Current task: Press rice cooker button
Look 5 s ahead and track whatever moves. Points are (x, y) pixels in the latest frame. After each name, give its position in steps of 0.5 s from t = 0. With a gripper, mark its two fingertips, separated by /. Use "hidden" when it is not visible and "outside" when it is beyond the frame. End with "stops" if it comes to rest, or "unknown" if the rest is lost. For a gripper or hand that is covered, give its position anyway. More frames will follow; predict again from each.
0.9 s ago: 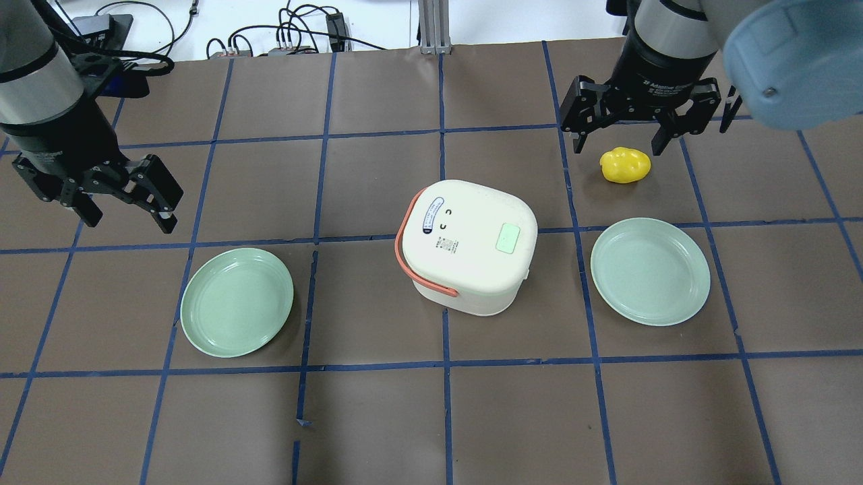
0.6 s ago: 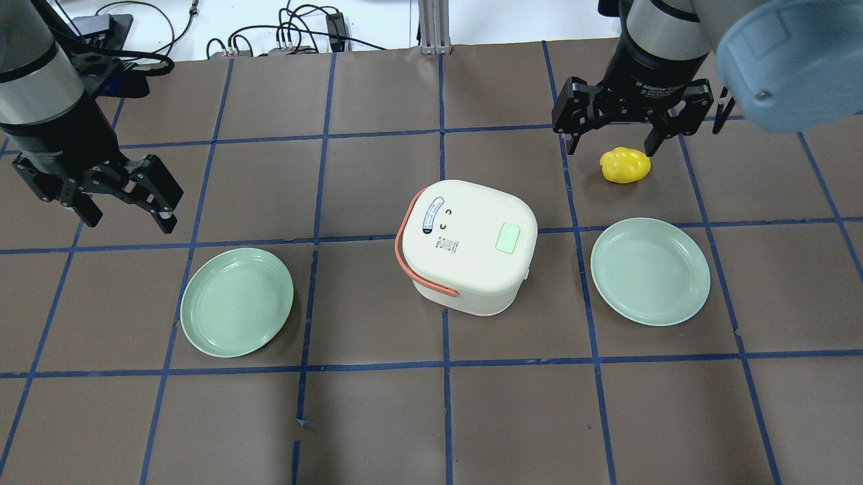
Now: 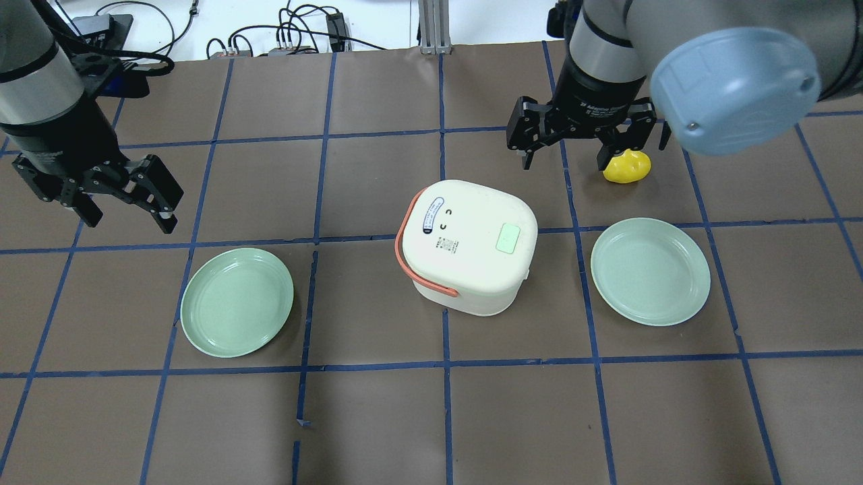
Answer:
robot's right gripper: (529, 168)/(599, 169) (499, 200)/(551, 202) (518, 222)/(520, 222) (516, 237)/(519, 237) (511, 240)/(515, 241) (511, 241)/(515, 241) (511, 244)/(515, 244) (510, 218)/(518, 219) (532, 143)/(580, 144) (566, 137)/(629, 135) (565, 138)/(634, 133)

